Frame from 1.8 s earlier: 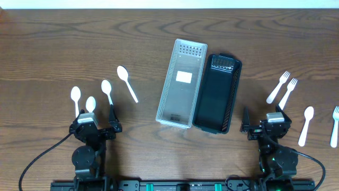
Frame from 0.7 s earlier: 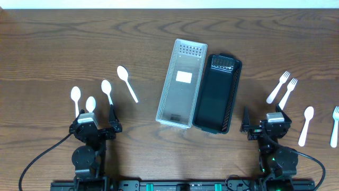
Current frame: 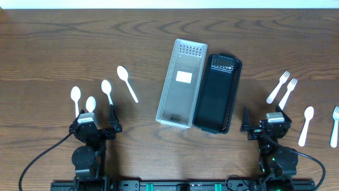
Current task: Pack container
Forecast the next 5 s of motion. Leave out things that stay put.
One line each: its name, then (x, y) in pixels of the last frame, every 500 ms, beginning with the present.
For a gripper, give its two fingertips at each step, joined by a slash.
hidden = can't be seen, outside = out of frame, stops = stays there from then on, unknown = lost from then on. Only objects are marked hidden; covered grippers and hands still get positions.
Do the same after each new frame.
clear plastic basket: (182, 83) (182, 83) (182, 83) (182, 83) (182, 83) (182, 83) (180, 83) (178, 83) (178, 83) (172, 83) (171, 83)
dark green plastic basket: (218, 93) (218, 93) (218, 93) (218, 93) (218, 93) (218, 93) (213, 92) (212, 91) (211, 91) (206, 90) (205, 89)
robot's left gripper: (84, 110)/(111, 106) (85, 111)/(111, 106) (79, 95)/(106, 88) (72, 75)/(102, 67) (77, 84)/(106, 77) (77, 86)/(106, 79) (77, 87)/(106, 80) stops
robot's right gripper: (245, 108)/(275, 105) (247, 106)/(276, 106) (247, 106)/(275, 107) (249, 100)/(279, 101) (249, 88)/(276, 92) (254, 93)/(254, 93) (234, 80)/(235, 80) (232, 82)/(233, 83) (235, 85)/(236, 85) (223, 77)/(225, 77) (226, 77)/(229, 77)

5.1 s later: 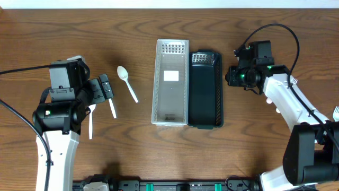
white plastic fork: (278, 88) (278, 88) (278, 88) (278, 88) (278, 88) (277, 87) (274, 85) (267, 86) (234, 86) (202, 87) (190, 89)
robot's right gripper: (226, 77)/(230, 77) (220, 80)/(224, 81) (226, 80)/(233, 81) (283, 61)/(300, 73) (271, 77)/(287, 87) (267, 80)/(280, 88) (271, 84)/(275, 86) (272, 85)/(274, 86) (244, 55)/(246, 55) (193, 81)/(195, 81) (206, 70)/(218, 72)

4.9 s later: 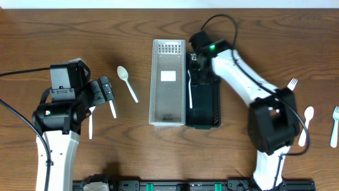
white plastic fork: (287, 95) (287, 95) (287, 95) (285, 95) (284, 94) (273, 86) (231, 70) (202, 90) (200, 93) stops
robot's right gripper: (196, 83)/(207, 84) (302, 51)/(316, 62) (289, 82)/(301, 91) (282, 89)/(294, 97) (284, 92)/(287, 94) (280, 84)/(281, 85) (221, 62)/(223, 62) (198, 86)/(205, 87) (255, 65)/(272, 73) (305, 90)/(327, 108) (296, 111)/(317, 127)

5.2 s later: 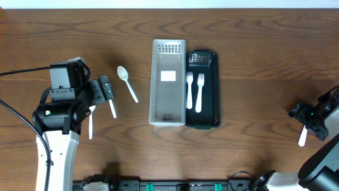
white plastic spoon: (306, 126) (306, 126) (301, 122) (294, 117) (288, 111) (262, 107) (231, 103) (207, 99) stops
robot's right gripper: (292, 113)/(312, 129) (293, 111)/(312, 125) (298, 116)/(305, 121) (298, 116)/(301, 118) (290, 114)/(292, 114) (244, 74)/(245, 74) (211, 87)/(211, 87) (197, 86)/(214, 86) (275, 55)/(301, 66) (323, 87)/outside (314, 108)/(335, 127)

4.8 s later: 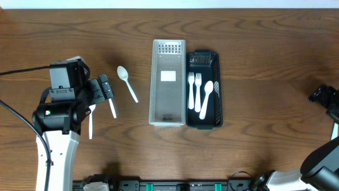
pale mint plastic fork: (335, 126) (335, 126) (335, 126) (335, 126) (333, 126) (331, 125) (329, 124) (317, 116) (265, 82) (220, 59) (207, 77)
robot's right gripper: (314, 103)/(336, 121) (328, 104)/outside (329, 115)/outside (322, 117)/outside (327, 121)/(338, 128) (328, 122)/(334, 126) (328, 123)/(330, 125) (326, 116)/(328, 117) (273, 72)/(276, 72) (217, 62)/(219, 62) (203, 85)/(208, 85)

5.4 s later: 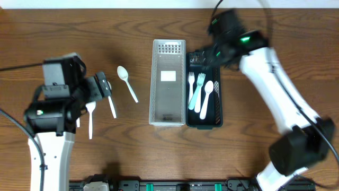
white plastic spoon: (127, 83) (127, 83) (127, 83) (127, 83) (127, 83) (142, 85) (156, 86) (168, 88) (170, 92) stops
robot's left gripper: (75, 88)/(105, 80) (95, 70)/(121, 60) (114, 79)/(136, 70) (118, 85)/(138, 77) (127, 83)/(129, 82) (128, 84)/(129, 84) (160, 66)/(161, 66) (167, 84)/(171, 85) (111, 63)/(134, 62) (87, 95)/(106, 86) (102, 98)/(120, 92)
robot's right gripper: (202, 60)/(220, 57) (263, 41)/(293, 47) (263, 46)/(292, 51) (263, 47)/(292, 51) stops

